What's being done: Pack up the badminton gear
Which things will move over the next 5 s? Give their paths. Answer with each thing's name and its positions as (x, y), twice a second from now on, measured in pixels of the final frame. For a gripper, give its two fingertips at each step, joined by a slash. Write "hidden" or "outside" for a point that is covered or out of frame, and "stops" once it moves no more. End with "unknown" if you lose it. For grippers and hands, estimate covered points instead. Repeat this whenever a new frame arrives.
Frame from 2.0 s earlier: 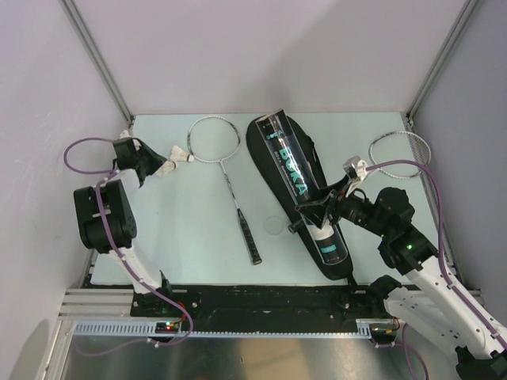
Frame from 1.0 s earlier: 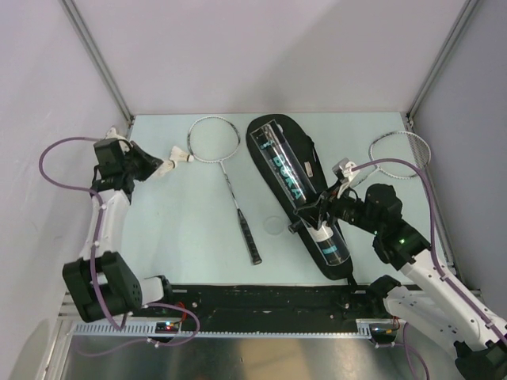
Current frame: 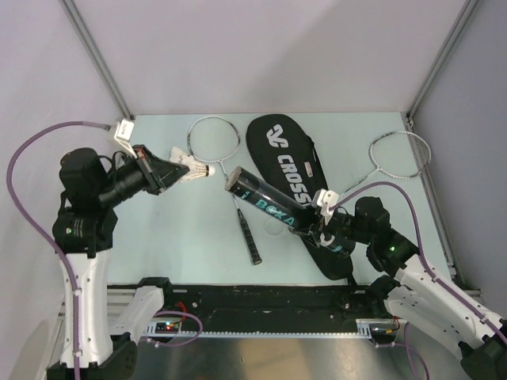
black shuttlecock tube: (284, 210) (281, 210) (275, 215) (274, 215) (277, 212) (279, 211) (279, 213) (278, 214) (275, 214) stops
white feather shuttlecock: (195, 169) (211, 191) (220, 199) (221, 199) (224, 194) (228, 191) (227, 195) (224, 200) hidden hidden hidden
robot's left gripper: (188, 167)/(188, 167) (206, 189)/(206, 189) (222, 195)/(222, 195) (222, 196)/(222, 196) (221, 193)/(221, 193) (227, 192)/(227, 192) (228, 189)/(233, 191) (225, 182)/(229, 184) (226, 183)/(226, 183) (232, 186)/(232, 186) (215, 174)/(231, 181)
robot's right gripper: (294, 228)/(302, 208) (294, 223)/(301, 202) (288, 228)/(293, 206) (286, 229)/(292, 208) (288, 227)/(295, 205) (288, 227)/(295, 205) (288, 226)/(295, 205) (287, 229)/(294, 207) (285, 229)/(291, 206) (280, 228)/(286, 206) (281, 231)/(287, 210)

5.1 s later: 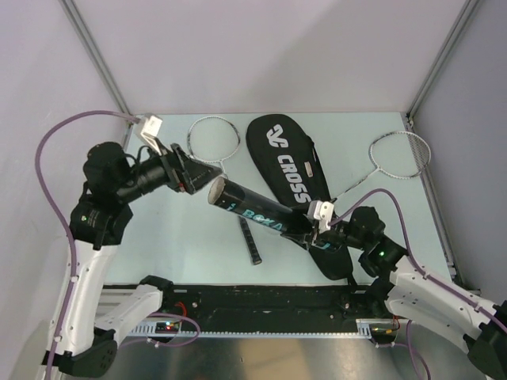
black shuttlecock tube: (273, 215) (276, 212) (275, 216) (273, 218) (272, 223) (274, 216) (279, 217) (281, 219) (282, 218) (282, 217) (278, 219)
white feather shuttlecock: hidden (181, 155) (181, 155) (181, 155) (181, 158) (168, 148) (201, 158) (206, 173) (208, 183) (210, 190) hidden
robot's left gripper: (202, 163)/(220, 169) (168, 135)/(192, 132) (156, 155)/(173, 147) (168, 152)/(179, 146) (177, 151)/(177, 151) (167, 140)/(167, 140) (200, 150)/(200, 150) (202, 171)/(202, 171) (205, 185)/(205, 185) (204, 185)/(204, 185) (222, 197)/(222, 197)
robot's right gripper: (281, 231)/(288, 209) (284, 231)/(292, 209) (284, 236)/(290, 212) (283, 238)/(289, 214) (281, 241)/(286, 217) (282, 234)/(289, 212) (287, 234)/(296, 213) (289, 237)/(297, 215) (291, 235)/(300, 213) (291, 235)/(300, 213) (286, 236)/(294, 214)

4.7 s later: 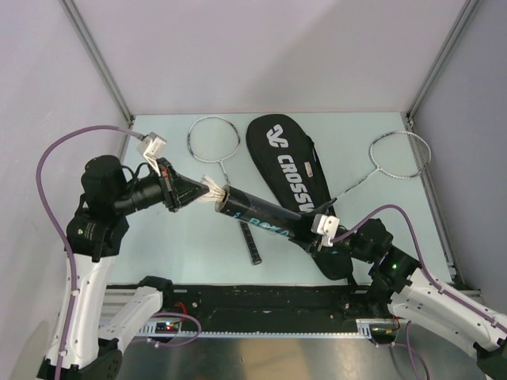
black shuttlecock tube: (281, 219) (276, 219) (275, 220) (275, 219) (287, 209) (319, 187) (342, 177) (344, 179) (346, 181) (345, 182) (324, 190)
clear round plastic lid: (274, 226) hidden hidden hidden hidden (274, 226) (274, 226) (274, 226) (274, 225) (273, 224) (250, 193)
robot's left gripper: (209, 187)/(209, 187) (228, 200)/(228, 200) (231, 200)/(231, 200) (218, 186)/(229, 195) (197, 168)/(215, 183) (225, 199)/(242, 207) (258, 208)/(268, 211) (265, 216)/(272, 218) (268, 221)/(269, 221) (267, 221)/(267, 221) (255, 190)/(255, 190)
robot's right gripper: (290, 237)/(297, 215) (285, 237)/(292, 215) (283, 238)/(290, 216) (284, 236)/(292, 214) (287, 230)/(297, 210) (316, 201)/(335, 190) (333, 197)/(354, 189) (334, 199)/(356, 190) (335, 201)/(356, 192) (335, 201)/(356, 192) (321, 207)/(340, 196)

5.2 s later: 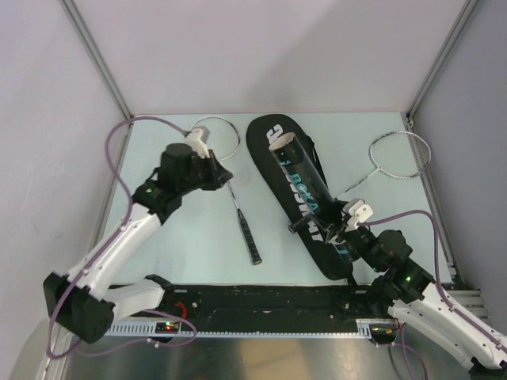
black shuttlecock tube: (311, 196) (295, 211) (286, 222) (283, 225) (283, 225) (283, 226) (279, 224) (278, 223) (278, 223) (274, 222) (273, 220)
clear round plastic lid: (237, 174) (229, 177) (232, 194) (231, 201) (228, 204) (226, 207) (223, 206) (222, 205) (222, 204) (218, 203) (215, 201)
robot's left gripper: (231, 174)/(231, 174) (226, 171)/(226, 171) (228, 186)/(228, 186) (228, 197)/(228, 197) (224, 201)/(224, 201) (220, 202)/(220, 202) (219, 201)/(219, 201) (212, 196)/(219, 199) (210, 194)/(217, 197) (220, 200)/(225, 202) (213, 192)/(221, 194)
robot's right gripper: (312, 214)/(330, 200) (293, 237)/(302, 217) (290, 239)/(299, 218) (291, 236)/(301, 215) (291, 238)/(300, 217) (291, 239)/(300, 218) (288, 238)/(297, 218) (287, 237)/(296, 217) (287, 237)/(296, 217) (284, 236)/(293, 215) (282, 235)/(291, 214)

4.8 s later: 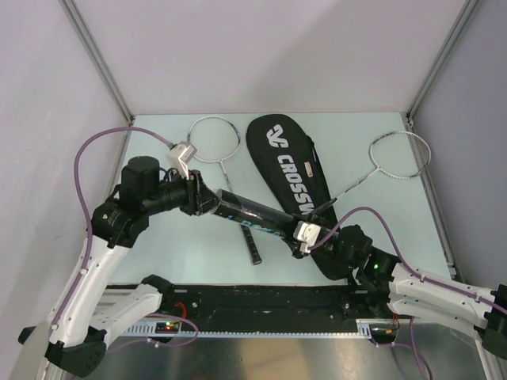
black shuttlecock tube: (273, 221) (275, 219) (275, 217) (275, 218) (275, 216) (279, 212) (286, 208) (302, 200) (304, 198) (304, 199) (291, 210)
clear round plastic lid: (216, 202) (212, 198) (211, 195) (209, 199) (213, 196) (217, 203) (219, 222) (219, 222) (219, 222) (219, 222) (215, 195)
robot's left gripper: (217, 198)/(223, 200) (202, 179)/(211, 181) (204, 185)/(210, 187) (215, 192)/(215, 192) (218, 192)/(218, 192) (214, 197)/(215, 197) (204, 203)/(209, 203) (225, 220)/(231, 220) (228, 225)/(233, 225) (230, 223)/(230, 223) (224, 190)/(224, 190)
robot's right gripper: (282, 236)/(291, 215) (283, 233)/(293, 212) (284, 233)/(294, 212) (283, 234)/(293, 212) (283, 234)/(292, 213) (287, 232)/(297, 214) (291, 225)/(304, 208) (305, 216)/(321, 200) (308, 216)/(325, 201) (308, 216)/(325, 201) (299, 227)/(312, 209)

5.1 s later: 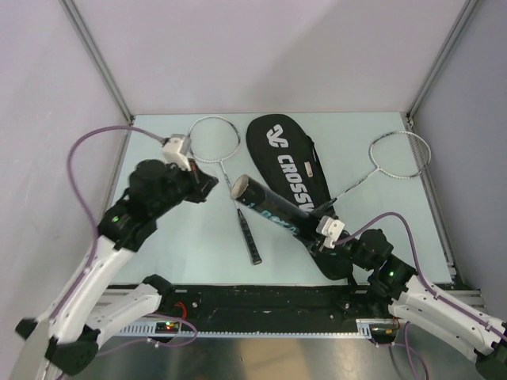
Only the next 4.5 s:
black shuttlecock tube: (287, 214) (281, 229) (279, 231) (279, 232) (280, 234) (281, 234) (281, 233) (281, 231) stops
clear round plastic lid: (213, 187) (209, 194) (218, 214) (221, 222) (222, 227) (223, 228) (223, 227) (224, 223) stops
robot's left gripper: (217, 179)/(217, 179) (221, 204)/(221, 204) (225, 222)/(225, 222) (228, 227)/(228, 227) (229, 231)/(229, 232) (228, 222)/(231, 228) (225, 215)/(228, 221) (222, 214)/(225, 219) (227, 210)/(230, 213) (219, 195)/(225, 201)
robot's right gripper: (295, 233)/(305, 213) (286, 246)/(293, 224) (286, 244)/(292, 222) (286, 243)/(293, 221) (286, 244)/(292, 222) (286, 245)/(292, 223) (286, 244)/(293, 222) (286, 242)/(294, 220) stops

